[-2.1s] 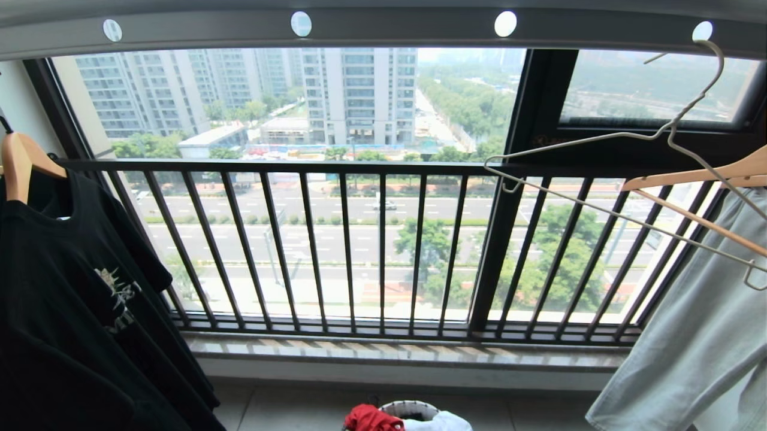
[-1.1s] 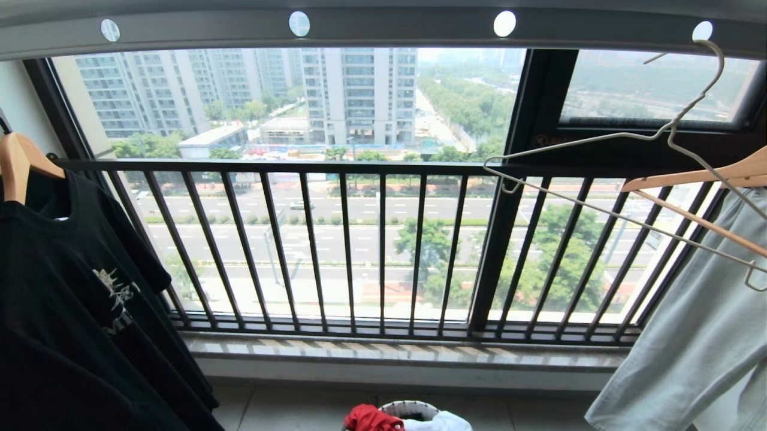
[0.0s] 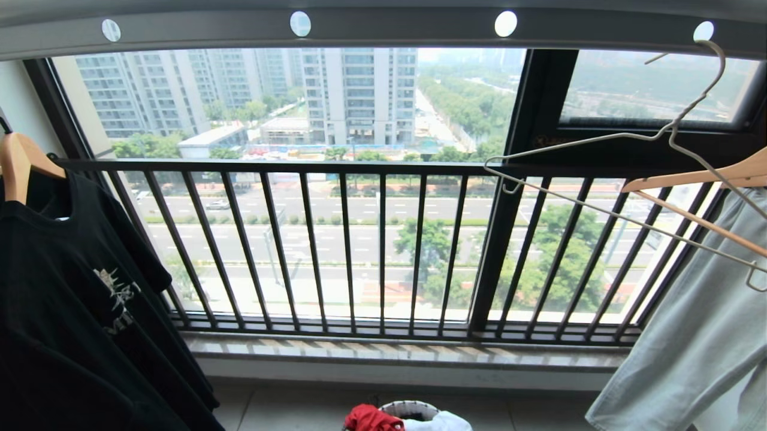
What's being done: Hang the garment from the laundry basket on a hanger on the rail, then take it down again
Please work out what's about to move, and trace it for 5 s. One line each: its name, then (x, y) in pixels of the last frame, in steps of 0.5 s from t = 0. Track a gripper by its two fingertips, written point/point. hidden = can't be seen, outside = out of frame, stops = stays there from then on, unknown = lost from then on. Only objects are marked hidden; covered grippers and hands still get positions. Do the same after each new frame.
robot's right gripper: outside outside outside outside outside outside (744, 199)/outside (713, 208)/(736, 185) (692, 219)/(709, 197) (673, 232)/(688, 207) (662, 241)/(679, 209)

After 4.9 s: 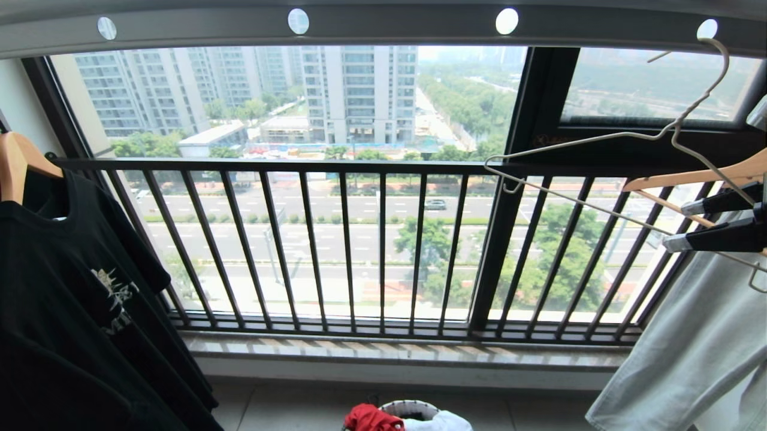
beige wire hanger: (668, 182) (668, 183) (675, 185) (684, 186) (694, 185) (705, 180) (724, 172) (742, 177) (718, 237) (653, 275) (596, 292)
robot's right gripper: (663, 240)/(680, 209) (663, 238)/(676, 213) (669, 227)/(672, 222) (671, 225)/(674, 220) (678, 225)/(680, 220) (690, 224)/(693, 218) (714, 224)/(717, 216) (755, 235)/(757, 225) (758, 316)/(755, 304) (703, 362)/(694, 350) (603, 364)/(594, 350)

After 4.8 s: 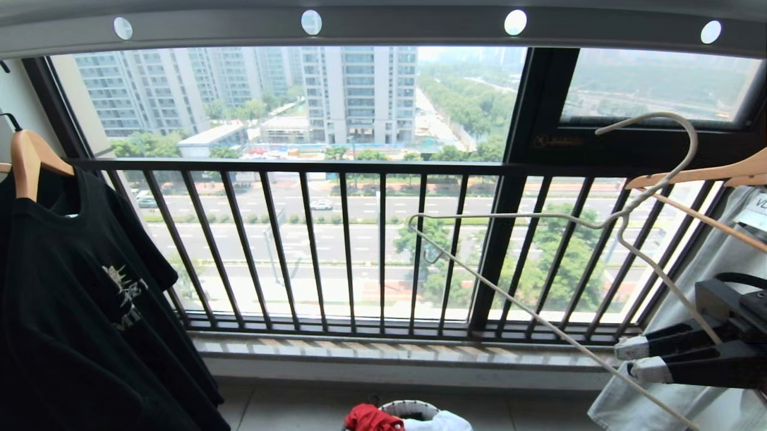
beige wire hanger: (606, 290) (579, 296) (568, 299) (573, 299) (581, 299) (588, 296) (589, 297) (590, 298) stops
red garment: (373, 424) (373, 424) (373, 424) (373, 423) (373, 421) (374, 419) (374, 415) (374, 411) (374, 402) (374, 392) (374, 382)
robot's right gripper: (632, 364)/(622, 350) (585, 356)/(578, 343) (577, 351)/(571, 340) (581, 348)/(575, 337) (592, 352)/(585, 341) (599, 352)/(592, 340) (600, 353)/(593, 340) (601, 356)/(594, 344) (602, 358)/(595, 345) stops

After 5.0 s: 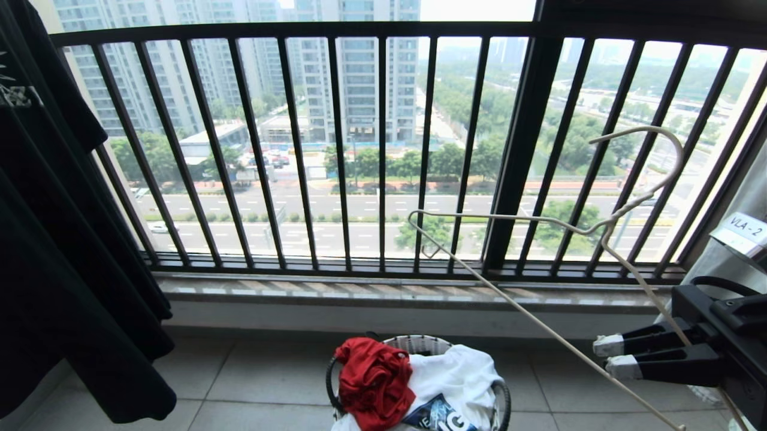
beige wire hanger: (596, 298) (596, 308) (597, 310) (600, 299) (606, 296) (614, 293) (624, 288) (627, 285) (630, 273) (636, 256) (634, 250)
red garment: (374, 382) (374, 382) (374, 382) (374, 382) (374, 378) (374, 372) (374, 361) (373, 350) (373, 343) stops
robot's right gripper: (606, 361)/(599, 347) (606, 370)/(599, 357) (607, 371)/(600, 358) (604, 360)/(598, 347) (611, 359)/(605, 345) (614, 359)/(607, 345) (625, 353)/(618, 339) (619, 352)/(613, 337) (622, 341)/(617, 328) (626, 308)/(621, 298) (622, 309)/(617, 298)

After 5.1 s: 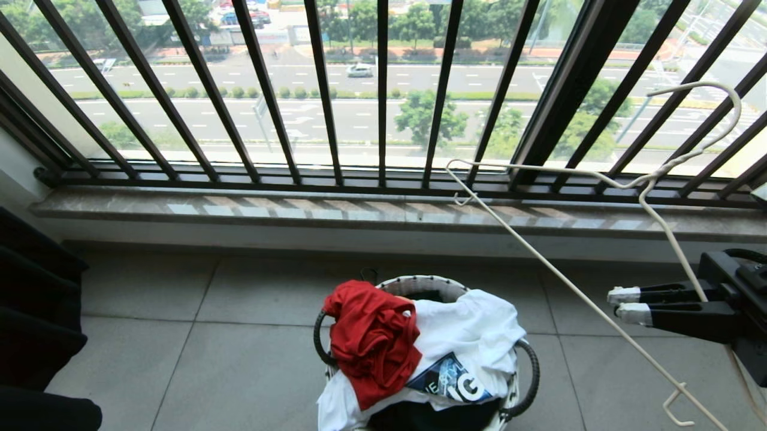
robot's left gripper: outside outside (189, 302)/(192, 303) (318, 342)/(320, 343) (335, 355)/(348, 363) (327, 339)/(363, 359) (324, 332)/(369, 354) (325, 317)/(373, 338) (318, 316)/(366, 338) (311, 312)/(360, 333) (326, 316)/(346, 325)
robot's right gripper: (621, 309)/(616, 298) (621, 306)/(616, 296) (617, 295)/(613, 285) (612, 288)/(609, 280) stops

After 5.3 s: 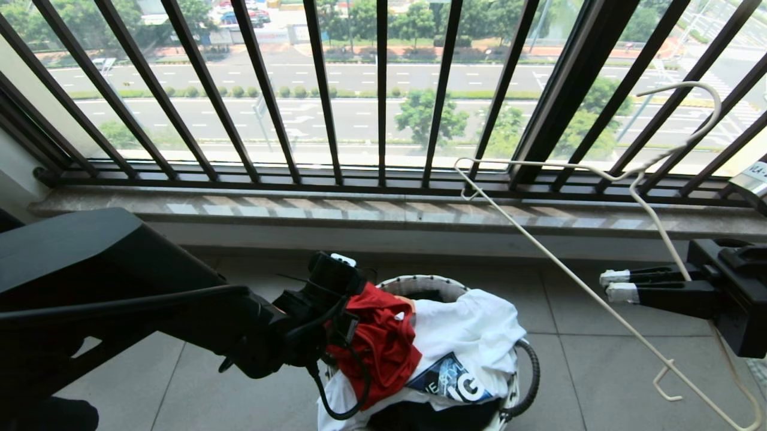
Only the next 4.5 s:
robot's left gripper: (335, 312)/(337, 313) (343, 282)/(345, 282) (354, 258)/(356, 259) (356, 259)/(358, 260) (345, 312)/(347, 313) (338, 368)/(339, 370) (346, 371)/(350, 376) (331, 353)/(360, 387) (331, 339)/(363, 373) (371, 364)/(373, 366)

